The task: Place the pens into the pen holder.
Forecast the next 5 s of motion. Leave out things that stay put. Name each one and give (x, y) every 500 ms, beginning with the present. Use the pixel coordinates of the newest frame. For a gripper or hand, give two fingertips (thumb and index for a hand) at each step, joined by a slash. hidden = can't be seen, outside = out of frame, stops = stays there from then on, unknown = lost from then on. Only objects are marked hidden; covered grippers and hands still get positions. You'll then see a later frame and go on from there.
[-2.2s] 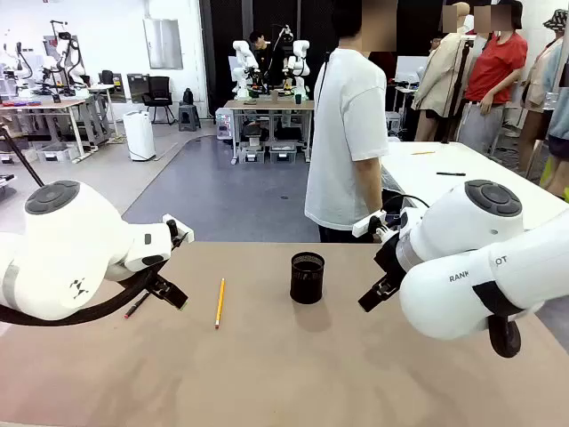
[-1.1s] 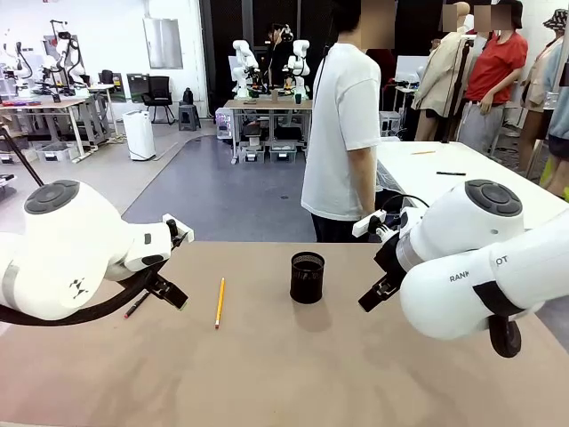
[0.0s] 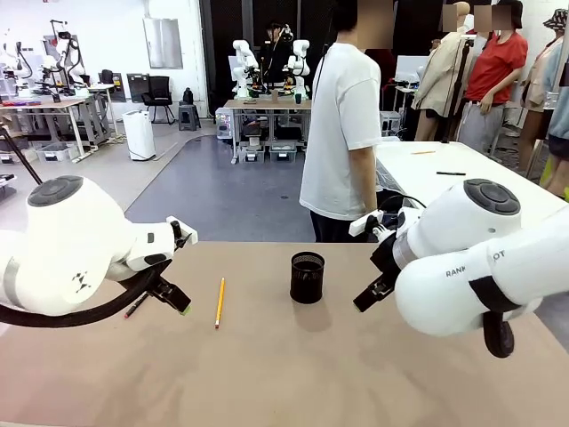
hand on the left: outside (379, 229)/(373, 232) (380, 231)/(374, 234) (382, 230)/(376, 233) (386, 226)/(380, 230) (386, 226)/(380, 230) (386, 226)/(379, 230) (387, 227)/(381, 232) (384, 230)/(377, 234) (376, 230)/(369, 233) (367, 230)/(360, 232)
robot's left gripper: (184, 311)/(156, 292) (184, 297)/(162, 282) (145, 247)/(133, 231) (105, 210)/(92, 192) (88, 201)/(75, 186) (82, 193)/(68, 179) (80, 188)/(68, 173) (73, 185)/(62, 171) (73, 186)/(62, 172) (73, 186)/(62, 172) (85, 199)/(72, 187)
robot's right gripper: (389, 287)/(361, 307) (376, 271)/(350, 286) (402, 227)/(384, 238) (424, 210)/(413, 218) (446, 171)/(436, 178) (448, 140)/(439, 149) (448, 153)/(441, 166) (450, 168)/(445, 181) stops

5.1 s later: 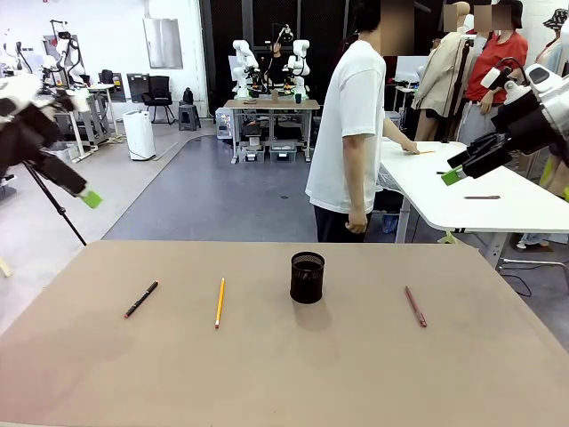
yellow pencil: (423, 153) (416, 149) (408, 144) (414, 150) (417, 156) (413, 156) (406, 149) hidden hidden hidden hidden
black pen: (451, 173) (451, 173) (451, 173) (451, 173) (451, 173) hidden hidden (403, 147) hidden hidden hidden
red pen: (482, 197) (482, 197) (482, 197) (482, 197) (482, 197) (482, 197) (482, 197) (482, 197) (482, 197) (480, 197) (458, 201)
hand on the left: (365, 230)/(358, 232) (387, 188)/(383, 192) (408, 147)/(407, 152) (416, 153)/(414, 158) (418, 158)/(418, 164) (416, 156)/(417, 162) (413, 150)/(413, 157) (413, 149)/(413, 155) (452, 174)/(458, 176) (473, 194)/(481, 193) (453, 202)/(456, 203)
hand on the right: (412, 152)/(419, 153) (408, 149)/(413, 150) (404, 145)/(408, 148) (412, 155)/(416, 158) (431, 166)/(438, 169) (427, 163)/(434, 165) (402, 149)/(408, 153) (401, 146)/(407, 149) outside outside outside
robot's left gripper: (96, 204)/(80, 193) (153, 220)/(122, 212) (170, 236)/(138, 228) (173, 242)/(136, 237) (199, 266)/(161, 267) (216, 281)/(179, 281) (217, 282)/(179, 282) (225, 290)/(190, 291) (234, 288)/(199, 290) (236, 289)/(202, 290) (233, 291)/(206, 292)

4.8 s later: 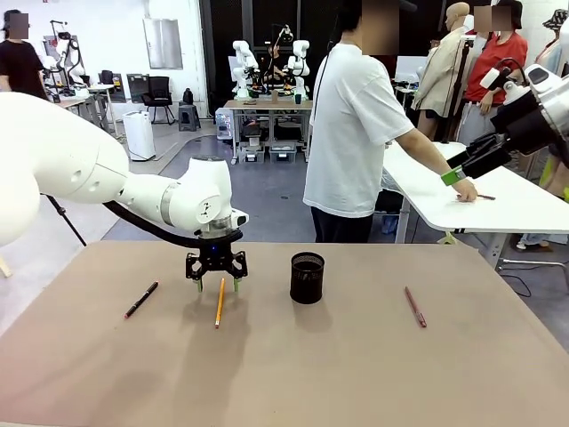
yellow pencil: (220, 303) (219, 304) (218, 305) (221, 294) (228, 268) (227, 235) (207, 219) (203, 213) (196, 207) (177, 192) (155, 177)
black pen: hidden hidden hidden hidden hidden hidden hidden (324, 198) (306, 214) (296, 243) (299, 265)
red pen: (477, 196) (428, 210) (378, 224) (351, 232) (356, 229) (365, 189) (330, 193) (328, 199) (358, 206) (368, 206) (363, 208)
hand on the left: (470, 197)/(475, 197) (428, 211)/(428, 212) (385, 225)/(380, 227) (361, 232)/(355, 235) (367, 228)/(361, 232) (368, 190)/(363, 197) (333, 192)/(327, 199) (320, 197)/(320, 203) (298, 202)/(294, 207) (291, 219)/(288, 225) (290, 240)/(295, 244)
hand on the right: outside outside outside outside outside (364, 182)/(369, 187) (332, 189)/(332, 197) (325, 197)/(325, 204) (351, 202)/(351, 209) (363, 201)/(365, 209) (358, 204)/(359, 211)
robot's left gripper: (236, 290)/(202, 290) (229, 292)/(211, 292) (222, 292)/(219, 292) (221, 291)/(219, 291) (237, 251)/(235, 252) (234, 217)/(233, 217) (212, 204)/(212, 203) (206, 198)/(206, 196) (208, 198)/(207, 196) (176, 174)/(176, 173) (152, 161)/(152, 159)

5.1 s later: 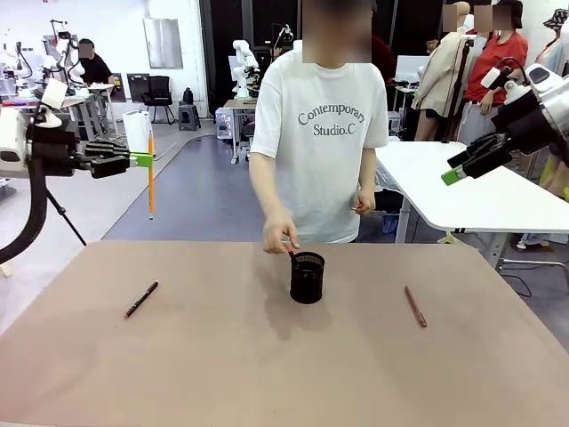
yellow pencil: (151, 174) (151, 175) (151, 175) (151, 175) (151, 175) (151, 175) (151, 175) (151, 175) (153, 175) (163, 175) (173, 174)
yellow pencil: (361, 206) (338, 196) (314, 192) (296, 210) (301, 262) stops
red pen: (362, 208) (342, 196) (343, 199) (358, 207) (357, 210) (336, 204) (313, 201) (295, 229) (301, 271) stops
hand on the left: (290, 245)/(297, 248) (320, 192)/(316, 202) (307, 186)/(307, 192) (286, 198)/(289, 201) (291, 249)/(297, 246) (306, 219)/(308, 221) (310, 194)/(307, 200) (288, 199)/(283, 202) (296, 219)/(288, 218) (285, 226)/(278, 228) (274, 233)/(269, 237)
hand on the right: (357, 205)/(357, 211) (335, 193)/(334, 201) (337, 196)/(335, 204) (352, 203)/(351, 210) (350, 206)/(349, 212) (334, 201)/(333, 208) (330, 203)/(328, 210) (360, 224)/(364, 230) (370, 232)/(377, 239) (368, 235)/(374, 241) (365, 238)/(370, 243)

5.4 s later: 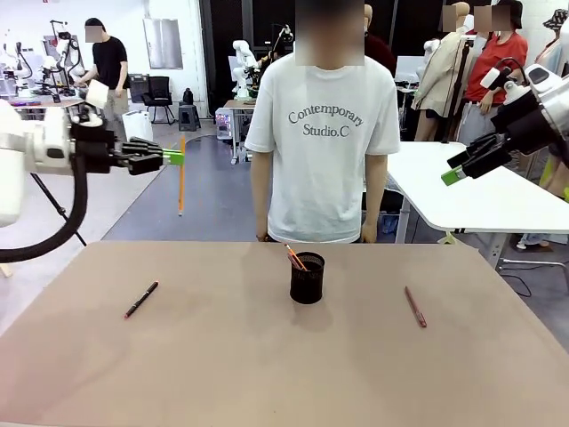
yellow pencil: (181, 173) (227, 173) (270, 183) (279, 188) (287, 197) (301, 211) (313, 226) (315, 243) (318, 259) (319, 266) (319, 266)
hand on the left: (266, 239)/(261, 245) (254, 241)/(250, 247) outside outside outside outside outside outside outside outside outside
hand on the right: (363, 240)/(367, 245) (353, 242)/(357, 247) (347, 243)/(351, 249) (346, 244)/(349, 250) outside outside outside outside outside outside outside
robot's left gripper: (184, 159)/(183, 158) (229, 158)/(228, 157) (272, 172)/(271, 171) (280, 177)/(280, 175) (285, 186)/(285, 184) (314, 201)/(313, 199) (313, 211)/(312, 209) (313, 215)/(312, 213) (313, 219)/(309, 207) (308, 219)/(301, 201) (308, 221)/(301, 203)

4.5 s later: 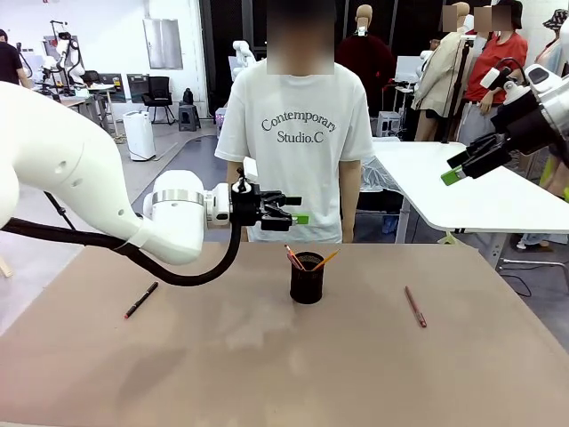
robot's left gripper: (308, 219)/(301, 201) (308, 221)/(301, 203) (295, 215)/(288, 199) (264, 214)/(256, 197) (221, 226)/(208, 208) (183, 253)/(163, 237) (172, 259)/(150, 244) (175, 260)/(154, 245) (147, 276)/(120, 263) (146, 290)/(118, 281) (153, 283)/(126, 275)

